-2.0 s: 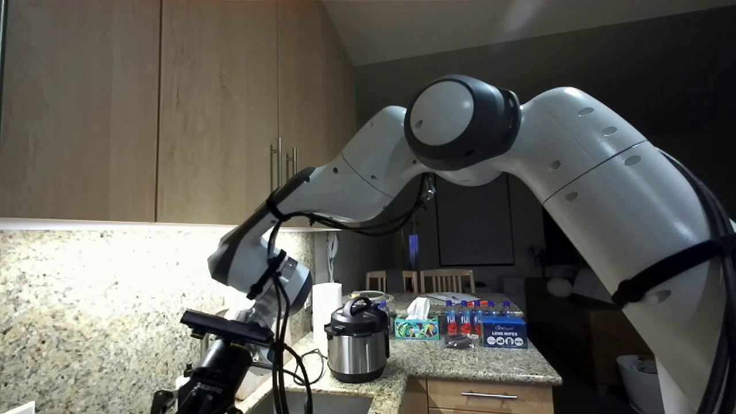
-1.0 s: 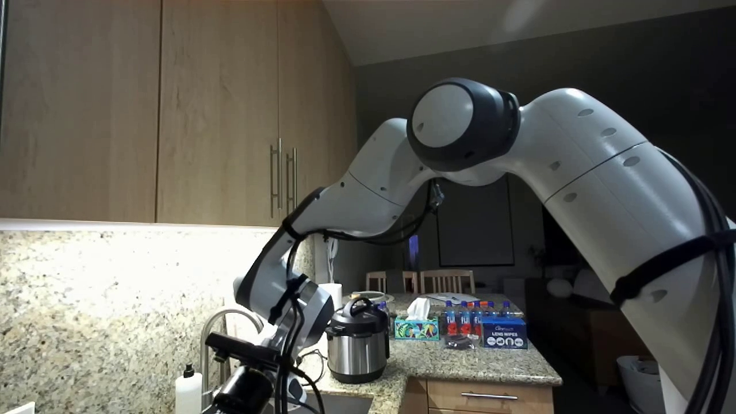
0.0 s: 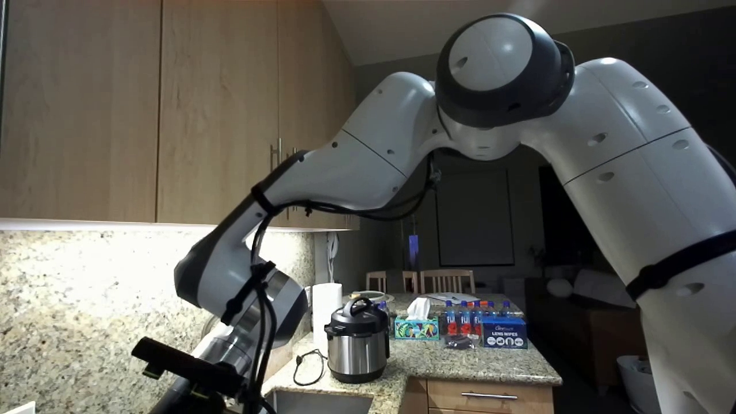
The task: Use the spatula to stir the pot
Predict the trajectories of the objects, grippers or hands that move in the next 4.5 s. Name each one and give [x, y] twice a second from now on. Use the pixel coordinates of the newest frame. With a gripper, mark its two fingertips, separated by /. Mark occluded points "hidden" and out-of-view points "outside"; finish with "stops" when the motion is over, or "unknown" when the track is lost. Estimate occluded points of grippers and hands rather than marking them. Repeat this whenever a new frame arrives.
gripper: outside outside outside outside outside outside outside outside outside [394, 358]/[336, 393]

